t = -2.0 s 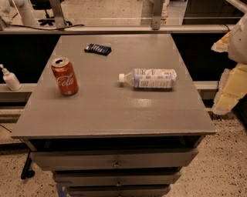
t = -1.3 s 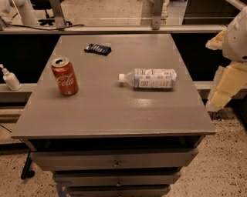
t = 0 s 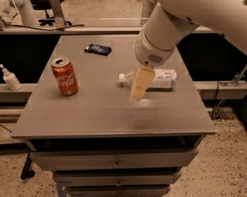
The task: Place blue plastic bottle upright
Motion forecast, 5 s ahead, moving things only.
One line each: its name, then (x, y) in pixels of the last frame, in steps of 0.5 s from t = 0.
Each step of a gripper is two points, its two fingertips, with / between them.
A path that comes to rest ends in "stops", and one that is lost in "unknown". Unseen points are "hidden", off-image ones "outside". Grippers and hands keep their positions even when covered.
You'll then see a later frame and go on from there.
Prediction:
clear plastic bottle with blue and white label: (150, 78) (150, 78) (150, 78) (150, 78) (150, 78) (151, 77) (152, 75) (152, 71) (150, 63) (146, 54) (142, 45)
robot gripper with yellow fingers: (135, 100)/(134, 46) (130, 99)/(130, 51) (131, 97)/(131, 52) (134, 95)/(134, 53) (138, 93)/(137, 54) (139, 88)/(138, 62) (140, 84)/(140, 69) (140, 77)/(140, 62) (138, 64)/(138, 50) (137, 51)/(137, 39) (136, 38)/(137, 28)

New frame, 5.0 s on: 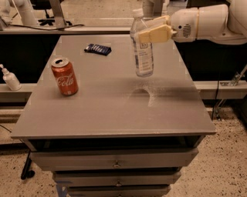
clear plastic bottle with blue and white label: (142, 45) (143, 47) (142, 52) (142, 56) (141, 59) (140, 61) (139, 63) (139, 62) (140, 60) (143, 61) (141, 61)
robot gripper with yellow fingers: (136, 38)/(137, 28) (139, 39)/(140, 29) (139, 47)/(141, 36) (138, 53)/(140, 40) (137, 56)/(139, 42) (136, 58)/(138, 43) (134, 60)/(137, 44) (134, 60)/(137, 44) (135, 58)/(138, 42) (139, 70)/(150, 36) (143, 73)/(156, 35)

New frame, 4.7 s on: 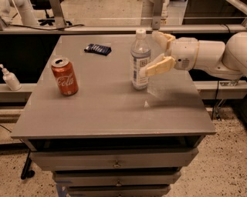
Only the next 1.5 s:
robot gripper with yellow fingers: (140, 73)/(153, 35) (145, 73)/(157, 35) (155, 75)/(167, 37) (164, 77)/(176, 38)

